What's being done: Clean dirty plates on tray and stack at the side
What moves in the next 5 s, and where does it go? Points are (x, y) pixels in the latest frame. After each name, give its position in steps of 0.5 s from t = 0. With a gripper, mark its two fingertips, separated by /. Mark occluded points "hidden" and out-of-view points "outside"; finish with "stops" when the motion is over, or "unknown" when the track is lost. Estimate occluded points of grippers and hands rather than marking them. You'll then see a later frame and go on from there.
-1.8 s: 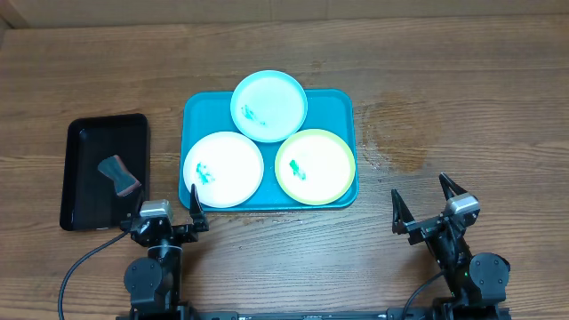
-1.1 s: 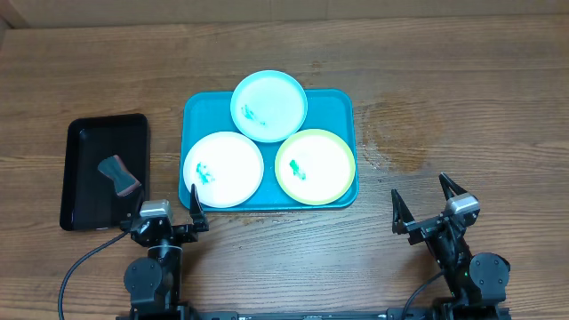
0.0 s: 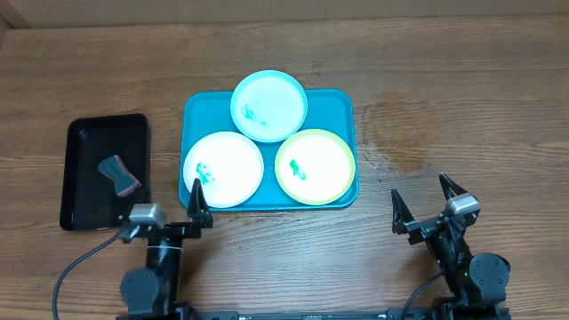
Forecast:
green and pink sponge: (119, 175) (119, 175) (119, 175) (119, 175) (119, 175) (119, 175) (121, 178) (123, 184) (123, 185) (116, 179) (92, 154)
robot's left gripper: (150, 184)/(196, 182) (117, 180)/(175, 183) (101, 147)/(158, 135) (70, 134)/(118, 111) (79, 169)/(113, 137) (100, 178)/(127, 152) (110, 173)/(116, 168) (115, 196)/(136, 175) (113, 199)/(142, 171) (119, 181)/(122, 177) (83, 141)/(83, 141)

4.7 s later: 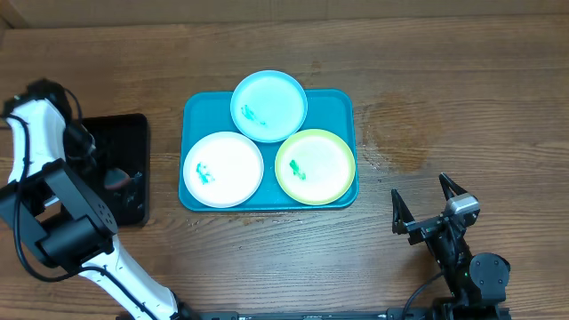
green and pink sponge: (112, 175) (78, 140) (79, 150) (65, 140) (80, 131) (175, 135) (232, 163) (237, 168) stops
robot's left gripper: (109, 167)/(110, 167) (75, 132)/(75, 132) (111, 172)/(111, 172) (58, 132)/(58, 132) (87, 134)/(87, 134) (179, 119)/(180, 119) (242, 166)/(242, 166) (197, 140)/(233, 128) (120, 133)/(160, 106) (119, 137)/(158, 110) (120, 143)/(160, 115)
robot's right gripper: (394, 189)/(440, 176) (394, 189)/(440, 176) (394, 189)/(440, 176) (394, 189)/(440, 176) (394, 189)/(440, 176) (394, 189)/(440, 176) (394, 189)/(440, 176) (394, 189)/(440, 176) (397, 185)/(444, 170) (410, 195)/(473, 168) (390, 132)/(442, 85)

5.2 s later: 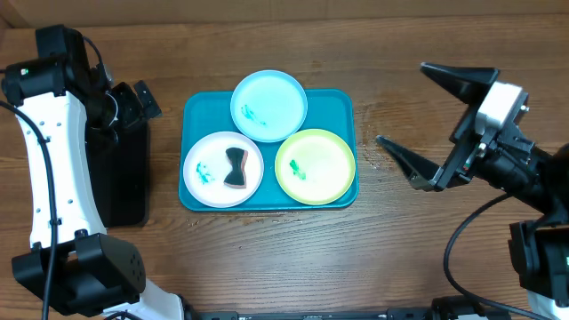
robot's left gripper: (120, 143)/(160, 115) (120, 143)/(160, 115) (120, 143)/(160, 115) (123, 147)/(163, 119) (124, 151)/(164, 122) (124, 151)/(164, 122) (152, 141)/(170, 131) (189, 155)/(213, 142) (216, 153)/(240, 144) (216, 154)/(239, 146) (230, 160)/(246, 153)
robot's right gripper: (372, 130)/(413, 66) (319, 83)/(359, 69) (251, 126)/(282, 118) (235, 123)/(269, 115) (252, 148)/(272, 145) (251, 159)/(268, 156) (258, 163)/(265, 161) stops

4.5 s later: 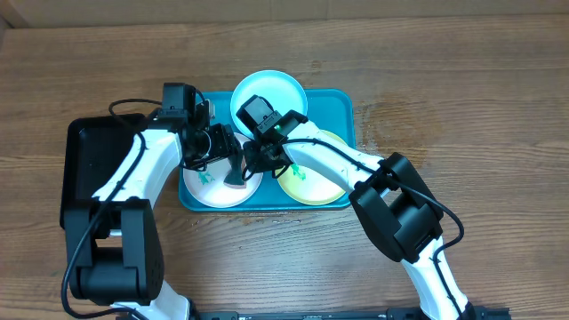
green and pink sponge: (236, 168) (236, 167) (236, 167) (236, 166) (236, 167) (223, 169) (207, 172) (212, 172) (217, 172) (215, 167) (211, 158)
robot's left gripper: (216, 154)/(239, 146) (230, 160)/(246, 153) (224, 169)/(240, 164) (224, 165)/(239, 160) (230, 164)/(238, 162) (221, 165)/(221, 165) (184, 169)/(184, 169) (212, 157)/(212, 157) (227, 159)/(227, 159) (202, 166)/(202, 166) (215, 145)/(216, 145)
robot's right gripper: (260, 163)/(264, 162) (260, 163)/(264, 162) (260, 163)/(264, 162) (260, 163)/(264, 162) (260, 163)/(264, 162) (261, 163)/(265, 163) (259, 163)/(262, 162) (265, 158)/(265, 158) (272, 158)/(272, 158) stops

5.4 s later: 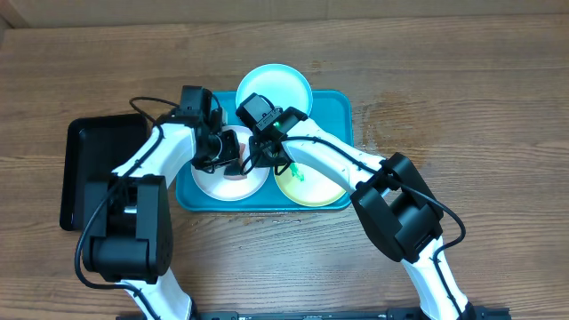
green and pink sponge: (235, 162) (202, 163) (150, 164) (97, 169) (85, 176) stops
white plate: (230, 164) (230, 164) (226, 145) (221, 122) (215, 108) (211, 131) (223, 105) (315, 97) (377, 102) (389, 110) (390, 113)
robot's left gripper: (235, 157)/(235, 157) (191, 167)/(192, 167) (152, 124)/(153, 124) (85, 160)/(85, 159) (72, 167)/(72, 167) stops
robot's right gripper: (272, 156)/(273, 156) (271, 158)/(271, 158) (260, 144)/(260, 144) (246, 107)/(246, 107) (233, 100)/(233, 100) (232, 112)/(232, 112) (252, 86)/(252, 86) (370, 79)/(370, 79) (426, 112)/(426, 112) (421, 120)/(430, 123) (380, 65)/(406, 71)

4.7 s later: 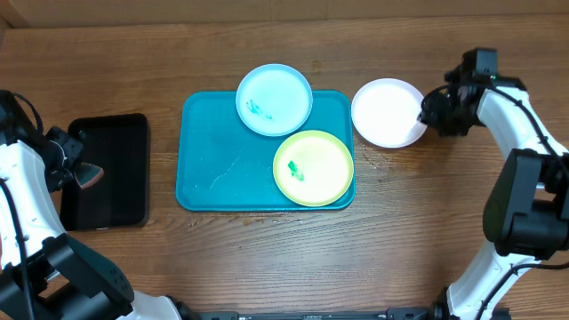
green and pink sponge: (86, 174) (87, 173) (86, 172) (86, 172) (87, 172) (88, 170) (90, 169) (111, 155) (173, 135) (227, 138) (239, 144)
light blue plate: (274, 100) (274, 100) (274, 100) (274, 100) (272, 100) (252, 122) (233, 144) (236, 143) (236, 142) (234, 143) (229, 147)
robot's left gripper: (74, 165)/(74, 164) (75, 164)/(75, 164) (74, 162)/(74, 161) (74, 161)/(74, 161) (74, 161)/(75, 161) (75, 161)/(75, 160) (78, 159)/(78, 159) (90, 150)/(90, 150) (173, 119)/(174, 119) (239, 127)/(239, 127) (233, 137)/(234, 137)
robot's right gripper: (419, 117)/(433, 123) (325, 65)/(355, 58) (294, 80)/(327, 62) (289, 74)/(321, 55) (290, 88)/(308, 77) (281, 94)/(281, 94) (268, 123)/(268, 123) (275, 133)/(279, 132) (275, 132)/(276, 132) (275, 132)/(275, 132) (271, 135)/(271, 135)

